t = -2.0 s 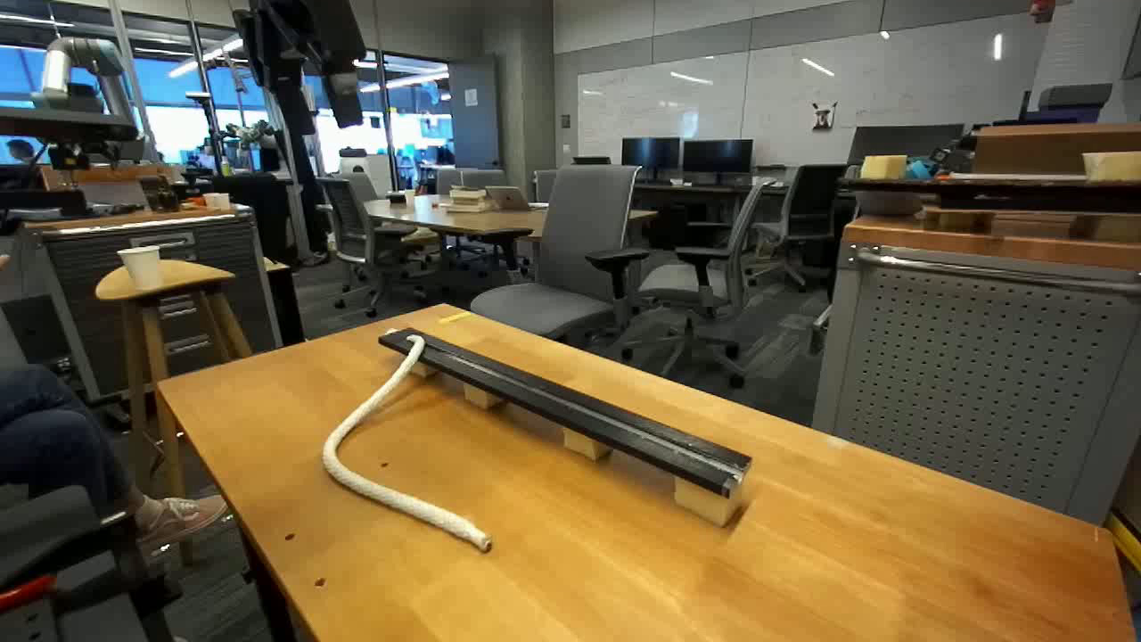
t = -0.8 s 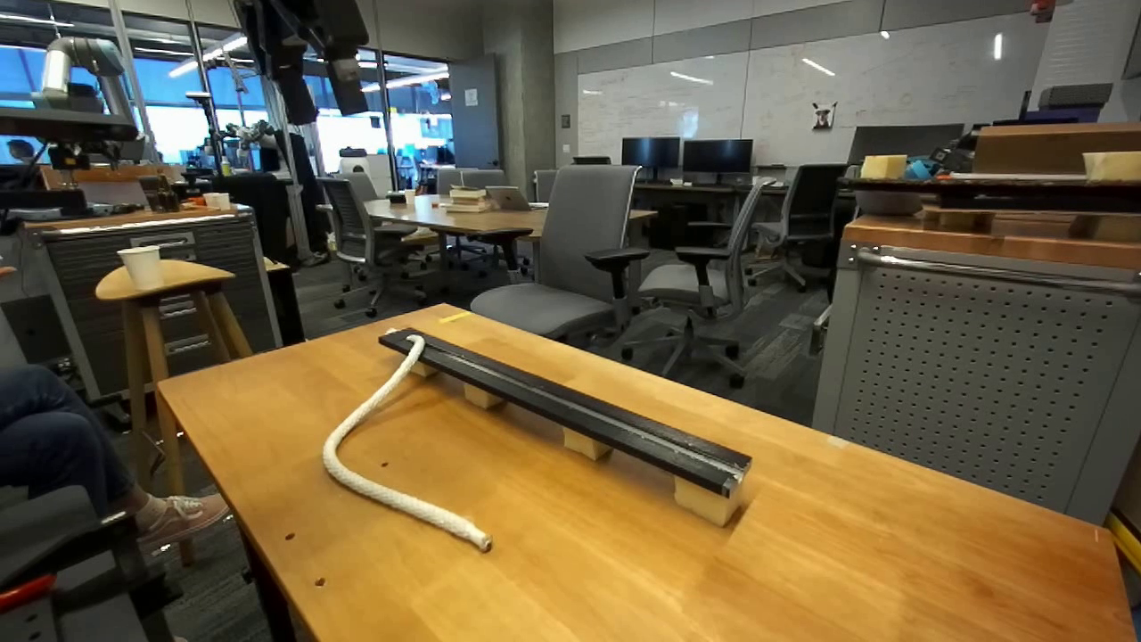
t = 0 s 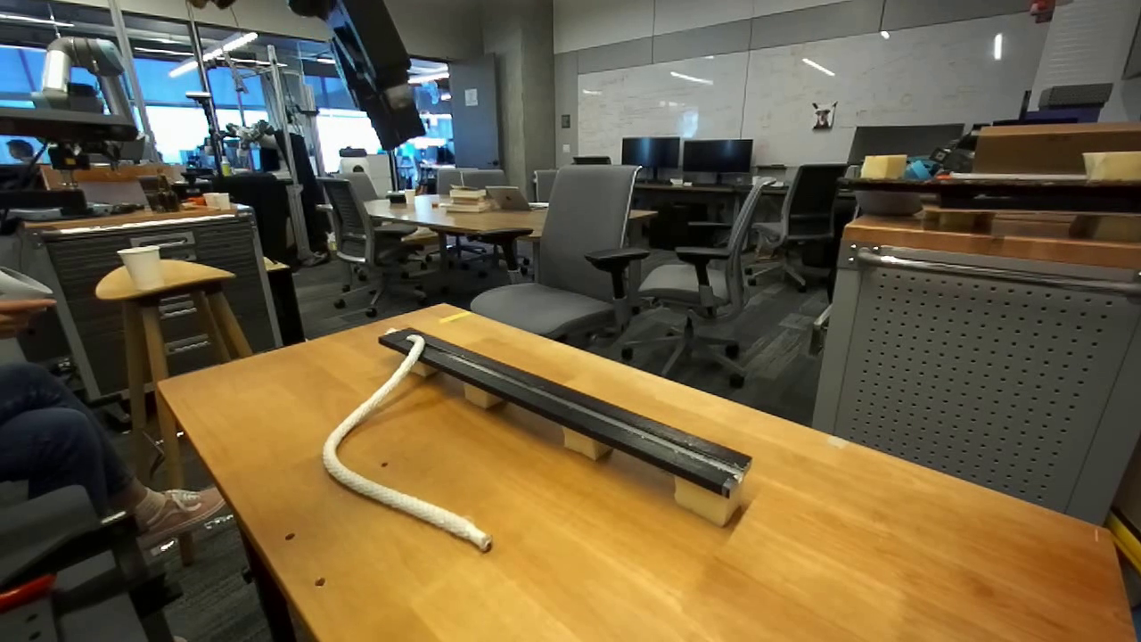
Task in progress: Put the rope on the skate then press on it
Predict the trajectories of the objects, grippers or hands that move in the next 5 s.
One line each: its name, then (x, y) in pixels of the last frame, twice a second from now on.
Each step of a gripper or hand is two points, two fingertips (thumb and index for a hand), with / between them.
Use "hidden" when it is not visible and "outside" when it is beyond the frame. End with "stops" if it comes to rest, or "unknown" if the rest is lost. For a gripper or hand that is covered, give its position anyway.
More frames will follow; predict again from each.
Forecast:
human hand: (18, 289)/(55, 303) outside (18, 225)/(61, 225) (18, 247)/(58, 254) (14, 267)/(52, 280) (15, 289)/(53, 304) (23, 314)/(60, 326) (21, 290)/(57, 296) (16, 248)/(50, 248) (9, 227)/(34, 226) outside
gripper: (416, 137)/(397, 148) (425, 181)/(415, 187) (424, 188)/(414, 193) (418, 282)/(416, 268) (403, 345)/(414, 314) (425, 358)/(439, 322) (433, 399)/(448, 359) (446, 435)/(470, 393) (461, 453)/(485, 409) (465, 441)/(485, 397) (443, 468)/(476, 420)

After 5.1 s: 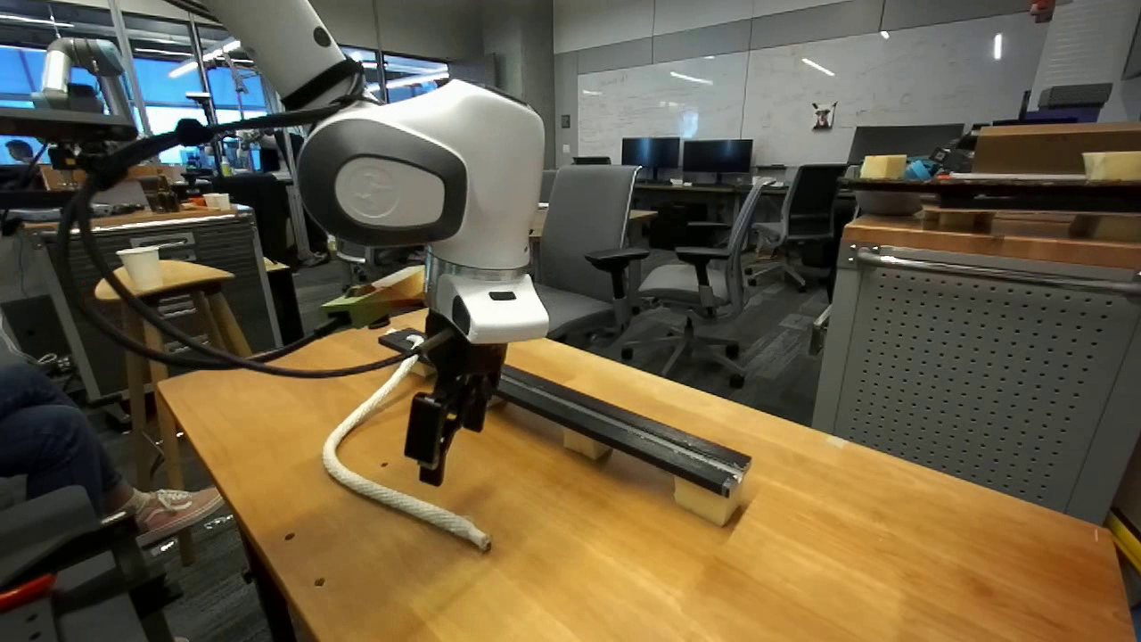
white rope: (342, 473) (342, 473) (342, 473) (342, 473) (342, 472) (342, 471) (344, 470) (360, 467) (390, 461) (421, 448) (451, 430)
human hand: outside (5, 273)/(23, 276) (7, 283)/(27, 290) (7, 285)/(26, 292) (5, 283)/(22, 290) (3, 275)/(18, 280) (2, 246)/(16, 244) (8, 220)/(29, 217) (22, 200)/(50, 202) (42, 171)/(69, 173) (67, 163)/(95, 166)
gripper: (434, 480)/(471, 432) (425, 500)/(472, 450) (440, 521)/(489, 471) (457, 541)/(508, 493) (479, 540)/(507, 515) (495, 528)/(502, 523) (498, 525)/(504, 519) (518, 506)/(524, 500) (545, 479)/(551, 472) (564, 420)/(569, 414) (573, 355)/(578, 349)

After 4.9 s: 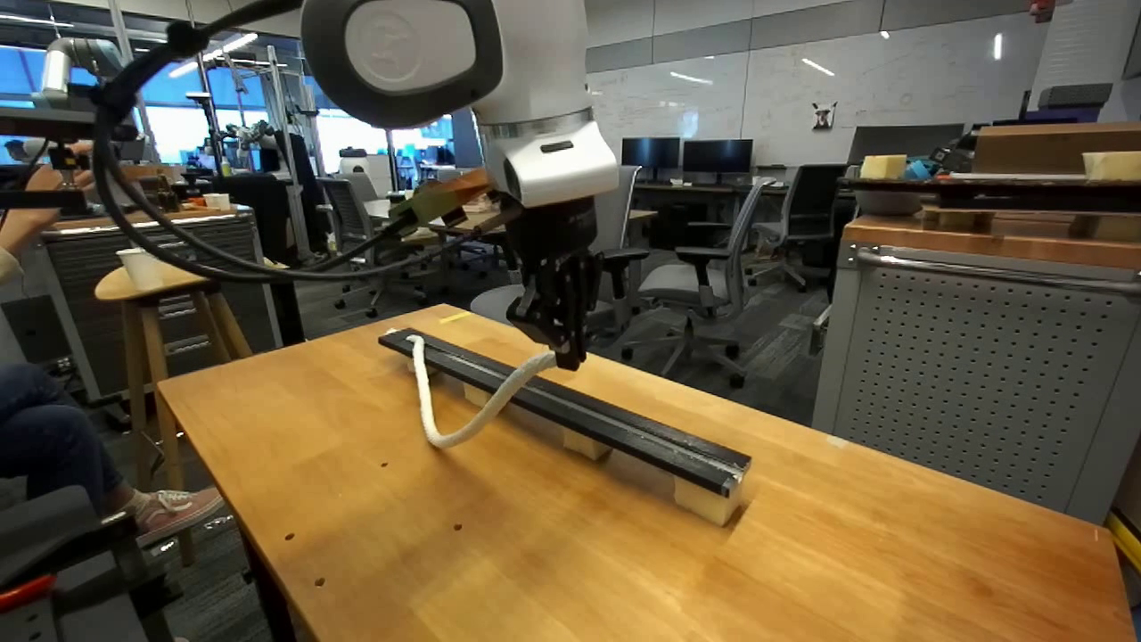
white rope: (446, 435) (468, 412) (501, 362) (517, 341) (529, 343) (539, 348) (549, 346) (557, 359) (565, 366) (568, 375) (567, 387)
human hand: (61, 168)/(89, 171) (83, 149)/(111, 151) (93, 144)/(121, 146) (106, 152)/(140, 161) (119, 161)/(155, 170) (134, 169)/(167, 174) (148, 178)/(178, 175) (159, 192)/(189, 191) (158, 215)/(188, 216) (157, 232)/(187, 233) (160, 242)/(188, 242)
gripper: (570, 371)/(575, 365) (582, 313)/(586, 307) (600, 255)/(605, 249) (624, 221)/(628, 215) (628, 239)/(632, 233) (648, 237)/(652, 230) (654, 242)/(657, 236) (655, 269)/(658, 264) (683, 273)/(686, 268) (686, 321)/(689, 315) (698, 338)/(701, 332)

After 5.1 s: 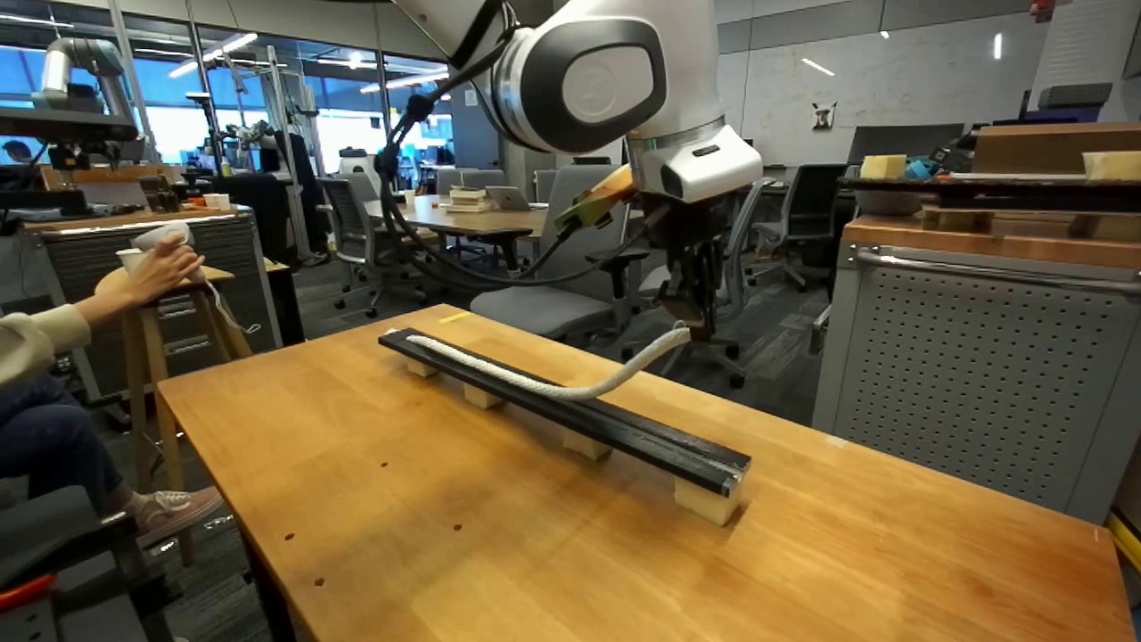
human hand: (160, 244)/(189, 244) (157, 258)/(186, 253) (149, 269)/(179, 263) (140, 281)/(171, 273) (132, 291)/(164, 282) (136, 291)/(168, 284) (140, 292)/(172, 286) (142, 290)/(174, 285) (138, 279)/(169, 273) (134, 267)/(163, 260) (115, 241)/(143, 237)
gripper: (704, 342)/(707, 336) (716, 354)/(719, 348) (718, 383)/(721, 377) (725, 411)/(728, 405) (724, 437)/(727, 431) (718, 458)/(722, 453) (718, 463)/(721, 457) (722, 457)/(725, 451) (722, 460)/(725, 453) (717, 469)/(736, 434) (710, 453)/(736, 405)

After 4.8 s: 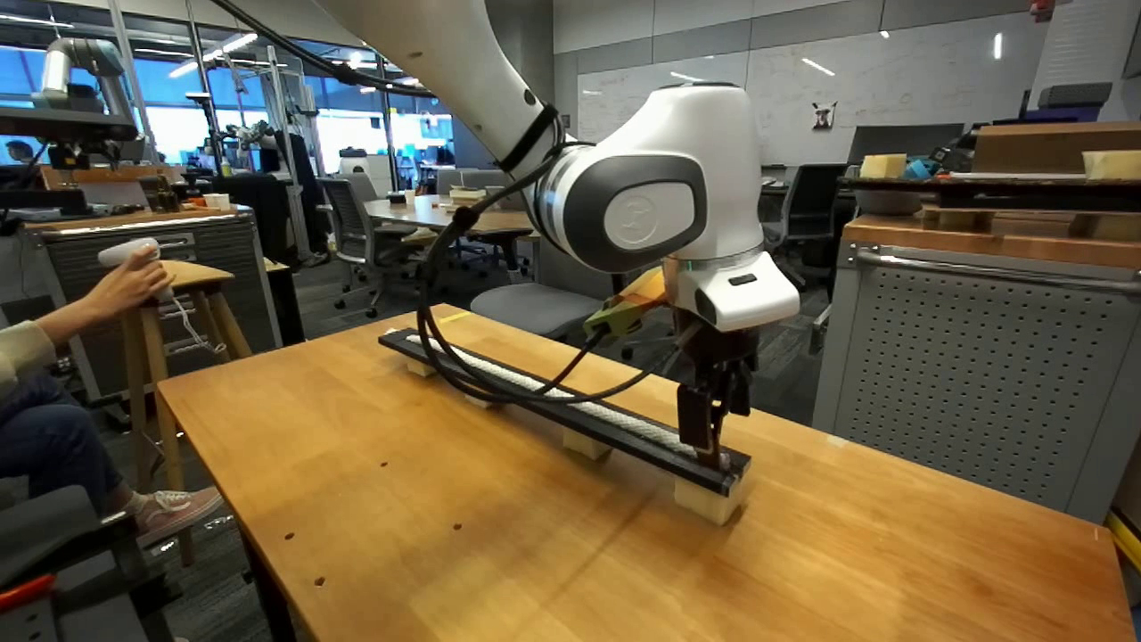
human hand: (132, 260)/(160, 253) (89, 212)/(116, 212) (60, 190)/(86, 191) (38, 181)/(63, 182) (19, 175)/(42, 175) (7, 178)/(27, 178) outside outside outside outside outside
gripper: (712, 468)/(739, 419) (700, 408)/(719, 363) (636, 366)/(643, 330) (552, 375)/(549, 350) (509, 383)/(499, 363) (510, 385)/(500, 364) (503, 348)/(492, 331) (483, 294)/(473, 283) (476, 291)/(470, 280) (457, 298)/(448, 289) (438, 310)/(424, 301)

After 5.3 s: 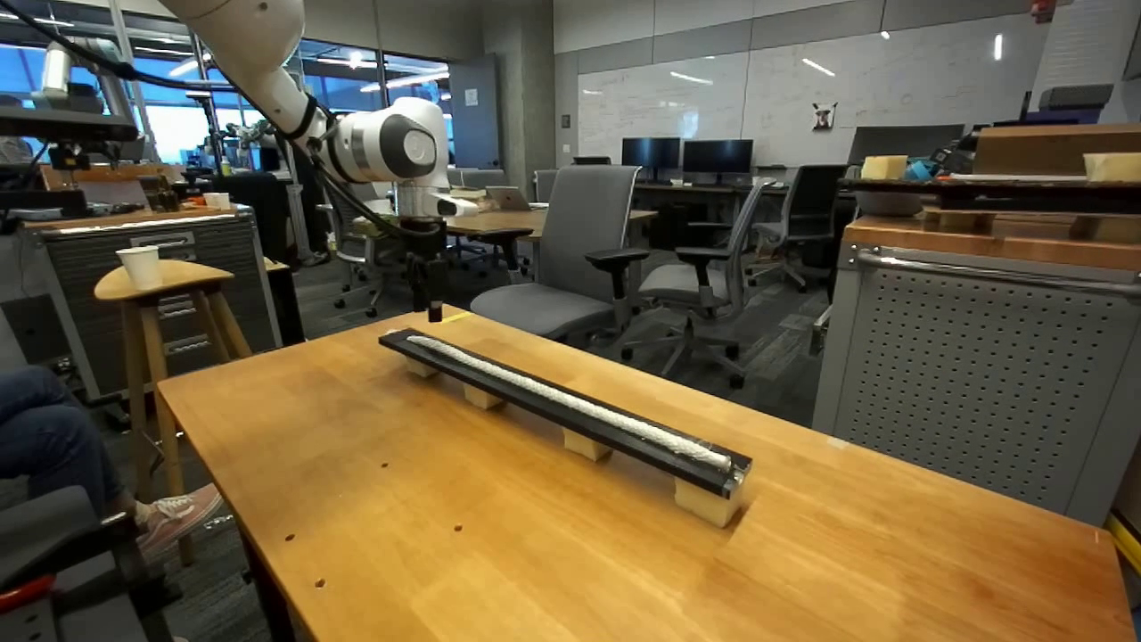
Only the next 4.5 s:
gripper: (437, 320)/(422, 311) (435, 326)/(417, 317) (434, 325)/(416, 316) (428, 326)/(409, 317) (419, 317)/(405, 310) (413, 318)/(410, 316) (419, 332)/(419, 332) (423, 341)/(423, 341) stops

